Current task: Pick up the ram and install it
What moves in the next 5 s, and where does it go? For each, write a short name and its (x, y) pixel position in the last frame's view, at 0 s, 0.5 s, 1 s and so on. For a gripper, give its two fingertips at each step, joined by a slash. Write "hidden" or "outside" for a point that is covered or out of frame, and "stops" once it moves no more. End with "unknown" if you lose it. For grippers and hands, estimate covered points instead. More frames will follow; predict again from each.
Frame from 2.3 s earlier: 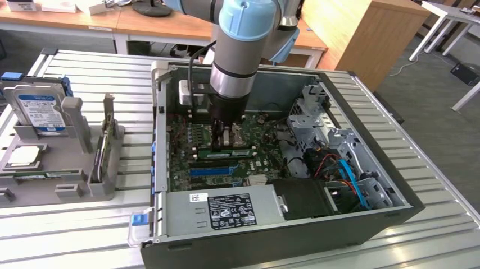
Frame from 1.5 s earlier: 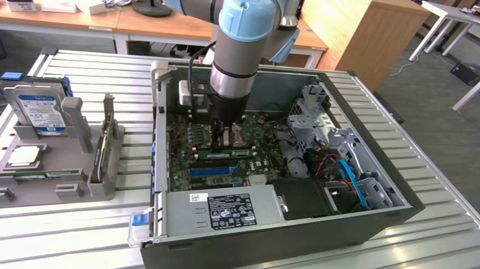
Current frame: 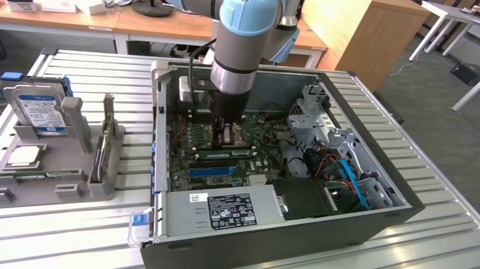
black robot gripper: (217, 149)/(217, 147) (217, 146)/(217, 144) (218, 144)/(218, 142) (218, 143)/(218, 140) (221, 143)/(221, 140) (226, 143)/(226, 140) (232, 143)/(232, 140) stops

